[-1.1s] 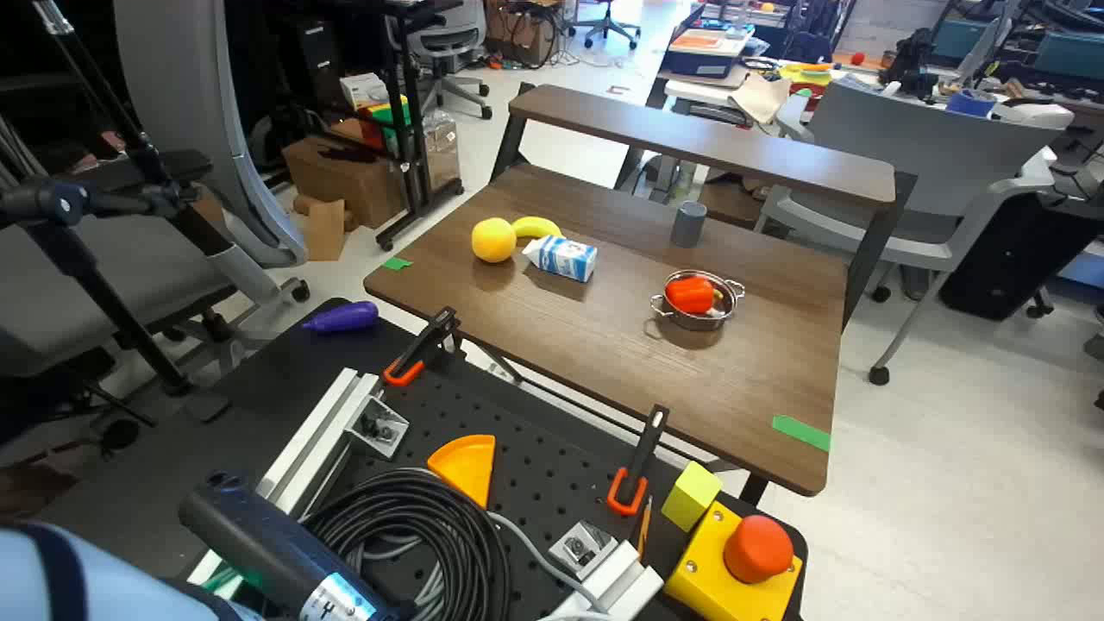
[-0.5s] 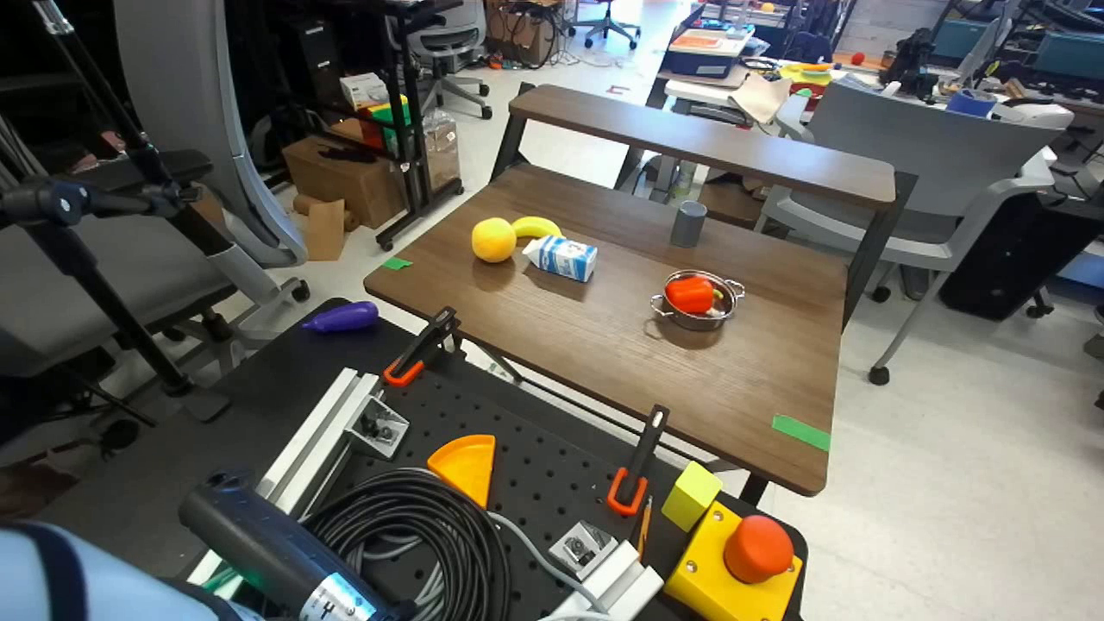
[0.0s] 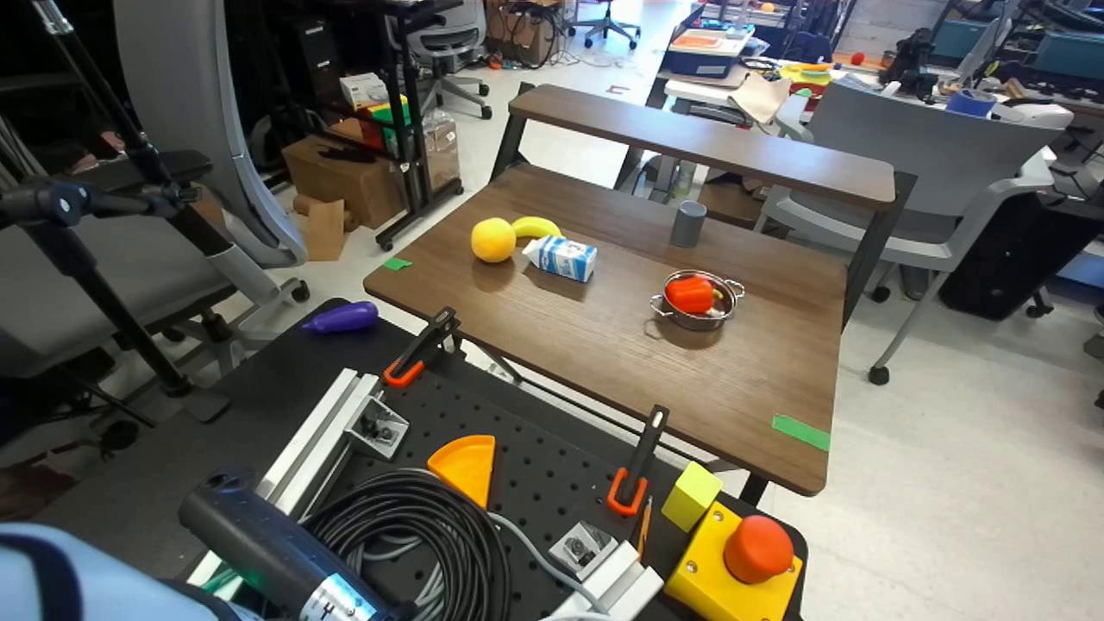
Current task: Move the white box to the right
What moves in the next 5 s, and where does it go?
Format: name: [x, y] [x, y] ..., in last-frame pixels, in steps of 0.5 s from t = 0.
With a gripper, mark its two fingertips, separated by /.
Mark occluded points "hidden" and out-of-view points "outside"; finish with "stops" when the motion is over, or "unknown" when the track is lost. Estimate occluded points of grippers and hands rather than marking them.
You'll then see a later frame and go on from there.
white and blue milk carton: [561, 257] [561, 257] [561, 257] [561, 257] [561, 257] [561, 257] [562, 257] [563, 254] [579, 237] [621, 205] [722, 196]
gripper: outside outside [553, 72]/[575, 20] [581, 191]/[615, 153] [568, 240]/[599, 207] [569, 254]/[596, 224] [571, 271]/[593, 242] [572, 271]/[584, 251] [574, 257]/[582, 243] [634, 228]/[643, 211] [738, 220]/[751, 201]

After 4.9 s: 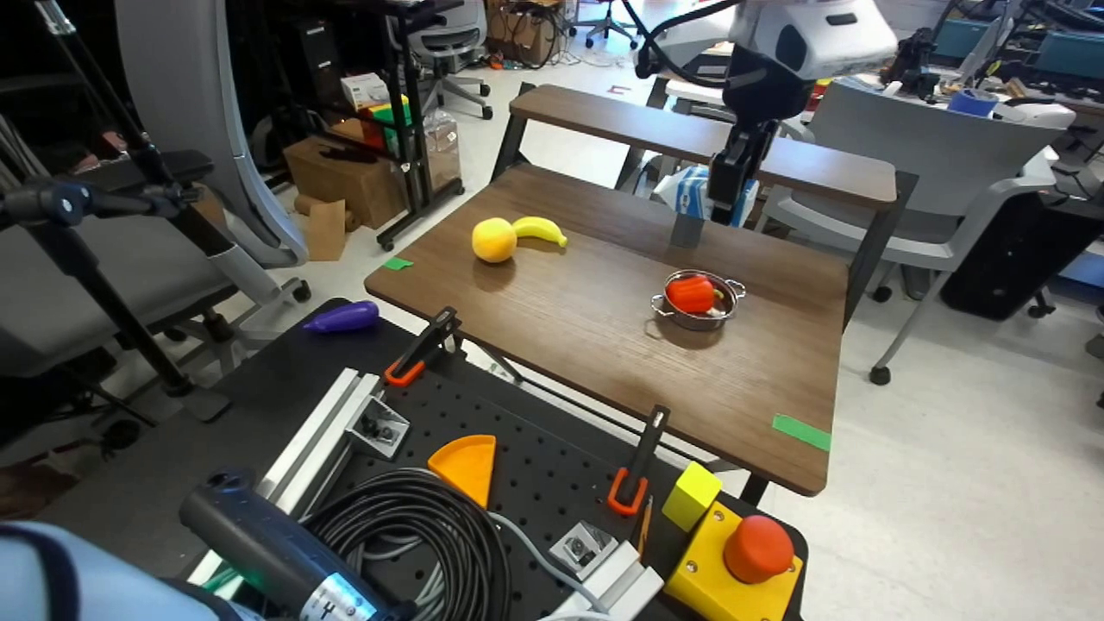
white and blue milk carton: [709, 195] [804, 200] [829, 208] [827, 226] [815, 255] [808, 273] [819, 288] stops
gripper: [723, 221]/[735, 202] [815, 227]/[836, 209] [838, 227]/[863, 210] [832, 247]/[856, 231] [817, 277]/[840, 262] [806, 288]/[831, 273] [789, 289]/[839, 259] [779, 285]/[829, 256] [676, 197]/[718, 168] [564, 129]/[599, 98] [491, 143]/[512, 114]

